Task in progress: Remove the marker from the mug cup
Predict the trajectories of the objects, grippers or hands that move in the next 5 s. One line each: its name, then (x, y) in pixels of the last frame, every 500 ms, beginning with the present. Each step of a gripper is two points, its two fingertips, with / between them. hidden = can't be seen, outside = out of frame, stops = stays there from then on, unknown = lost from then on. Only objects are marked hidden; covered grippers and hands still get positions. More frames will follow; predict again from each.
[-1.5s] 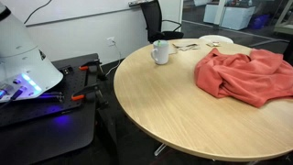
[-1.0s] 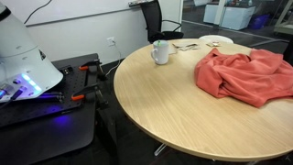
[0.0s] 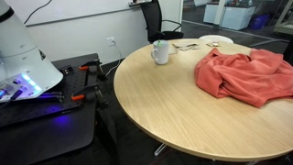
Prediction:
gripper: (154, 2)/(136, 2) (157, 8)/(139, 9) (157, 8)/(139, 9) (156, 12)/(138, 13) (159, 18)/(141, 20) (161, 21)/(144, 24) (161, 22)/(144, 25) (165, 33)/(149, 36) (170, 34)/(155, 38) (166, 39)/(159, 40) (165, 41)/(160, 42)

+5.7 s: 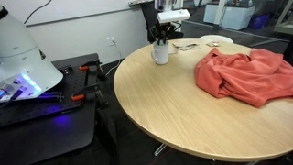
green marker pen: (160, 51) (160, 51) (161, 51) (165, 48) (168, 39) (172, 29) (173, 31) (170, 52) (166, 72) (166, 81) (167, 86)
gripper: (164, 43)/(159, 44) (163, 46)/(159, 47) (162, 47)/(160, 48) (164, 45)/(162, 45) (169, 28)/(167, 28) (172, 8)/(170, 8) (176, 21)/(173, 21) (171, 48)/(168, 48) (167, 68)/(164, 68) (171, 77)/(168, 76) (179, 77)/(166, 76)

